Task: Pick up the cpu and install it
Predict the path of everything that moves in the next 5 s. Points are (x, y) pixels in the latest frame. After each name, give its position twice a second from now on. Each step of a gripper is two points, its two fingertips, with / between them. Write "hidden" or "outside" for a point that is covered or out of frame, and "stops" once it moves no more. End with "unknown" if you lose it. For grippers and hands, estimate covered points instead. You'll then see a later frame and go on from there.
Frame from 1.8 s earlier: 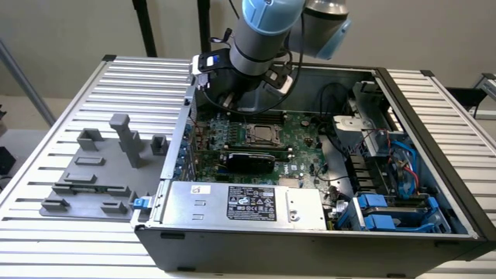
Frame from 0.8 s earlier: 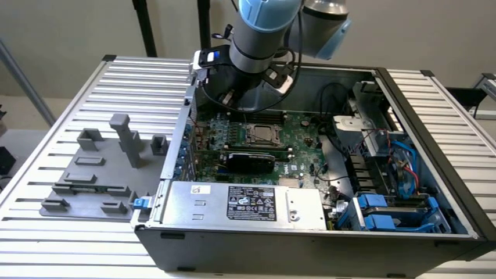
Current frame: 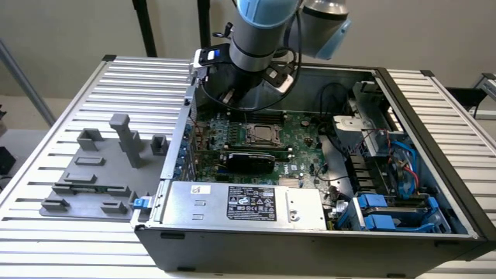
gripper: (236, 105)/(236, 105) (239, 107)/(239, 107) (244, 108)/(244, 108) (249, 108)/(249, 108) (249, 110)/(250, 109) (249, 112)/(249, 112) (249, 114)/(249, 114) stops

